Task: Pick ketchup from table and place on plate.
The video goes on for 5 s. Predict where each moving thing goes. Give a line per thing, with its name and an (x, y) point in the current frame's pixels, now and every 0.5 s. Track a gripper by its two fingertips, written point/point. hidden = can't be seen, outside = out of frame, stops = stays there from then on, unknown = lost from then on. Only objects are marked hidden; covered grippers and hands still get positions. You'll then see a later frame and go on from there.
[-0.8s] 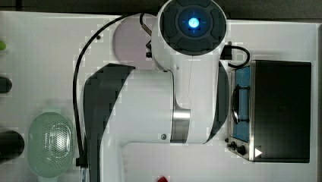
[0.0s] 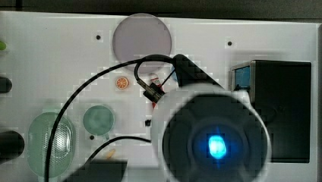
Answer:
gripper: (191, 122)/(160, 97) (183, 107)/(154, 99) (182, 100)/(156, 102) (180, 96)/(157, 100) (176, 108)/(155, 112) (171, 108)/(152, 112) (170, 111)/(156, 114) (172, 112)/(155, 116) (173, 90)/(152, 93) (164, 64)/(144, 66) (162, 56)/(146, 57)

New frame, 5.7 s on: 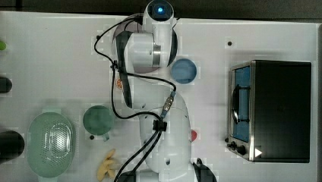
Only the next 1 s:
gripper: (159, 50)/(144, 50) (158, 48)/(138, 47) (164, 50)/(142, 39)

